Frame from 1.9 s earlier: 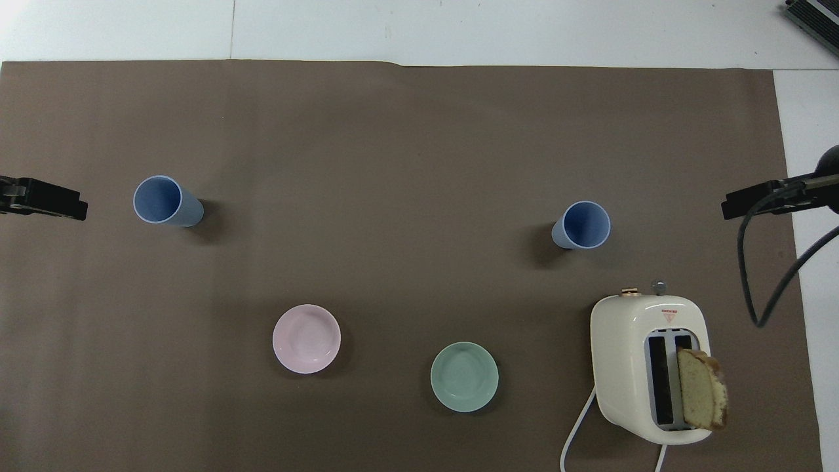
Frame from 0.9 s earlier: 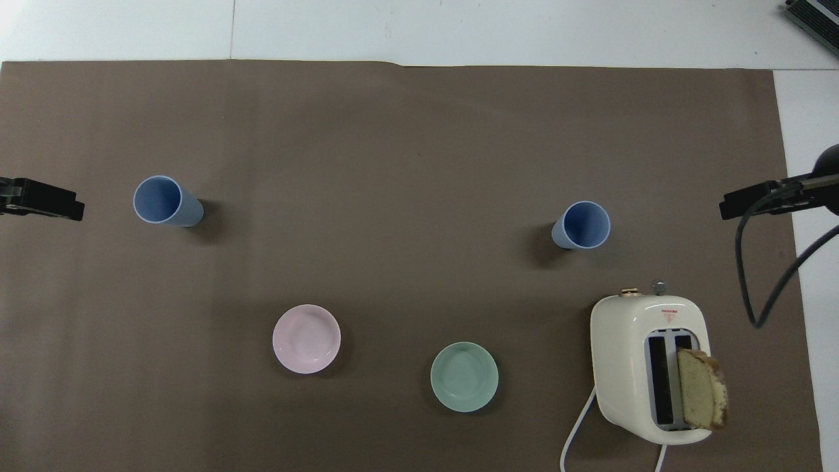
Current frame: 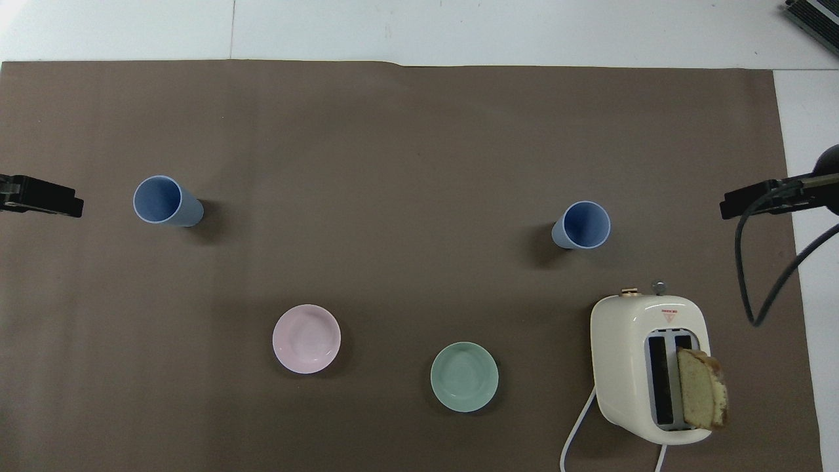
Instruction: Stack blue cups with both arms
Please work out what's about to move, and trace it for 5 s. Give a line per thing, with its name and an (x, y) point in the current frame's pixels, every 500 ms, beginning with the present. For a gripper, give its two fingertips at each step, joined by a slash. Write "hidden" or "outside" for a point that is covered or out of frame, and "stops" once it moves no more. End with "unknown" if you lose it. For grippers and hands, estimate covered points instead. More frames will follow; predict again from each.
left gripper: (83, 208)/(75, 198) (79, 208)/(71, 198) (77, 208)/(69, 198) (69, 207)/(60, 197) (68, 193)/(60, 184) (82, 185)/(76, 176) (125, 179)/(121, 170) (146, 190)/(143, 180) (160, 203)/(158, 194) (159, 212)/(156, 201) (157, 210)/(155, 197)

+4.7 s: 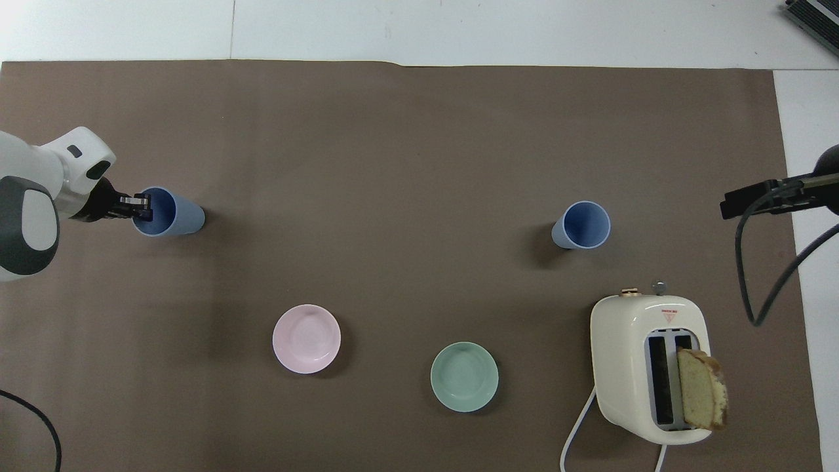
blue cup: (168, 212) (178, 204) (220, 202) (304, 213) (367, 228) (381, 234) stops
left gripper: (152, 214)/(149, 201) (162, 207)/(161, 193) (206, 205)/(207, 191) (300, 213)/(302, 202) (371, 229)/(373, 219) (388, 235)/(389, 223) (350, 217)/(349, 205) (264, 205)/(262, 193) (187, 200)/(185, 189) (105, 199)/(100, 188) (88, 209)/(81, 197)
right gripper: (721, 212)/(725, 202) (721, 212)/(725, 202) (721, 212)/(725, 202) (722, 212)/(726, 202) (723, 212)/(727, 202) (724, 212)/(728, 202) (698, 210)/(701, 200) (650, 214)/(649, 204) (612, 216)/(611, 206) (590, 222)/(590, 211) (582, 222)/(582, 212)

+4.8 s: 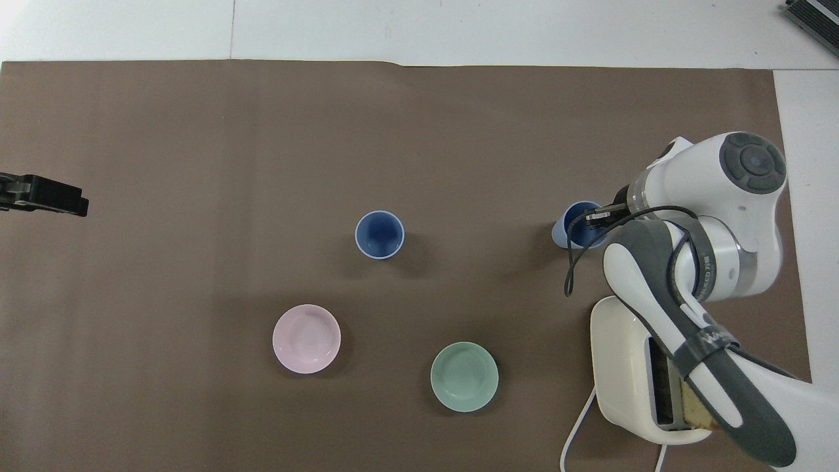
blue cup: (581, 226) (576, 223) (556, 212) (485, 214) (407, 215) (390, 216) (376, 220) (376, 229) stops
right gripper: (583, 223)/(583, 212) (580, 221)/(580, 210) (561, 209)/(559, 195) (480, 212)/(479, 196) (396, 214)/(396, 198) (377, 215)/(377, 201) (361, 218)/(361, 206) (355, 229)/(355, 218) (356, 231)/(356, 218) (446, 205)/(446, 189) (588, 180)/(588, 161)

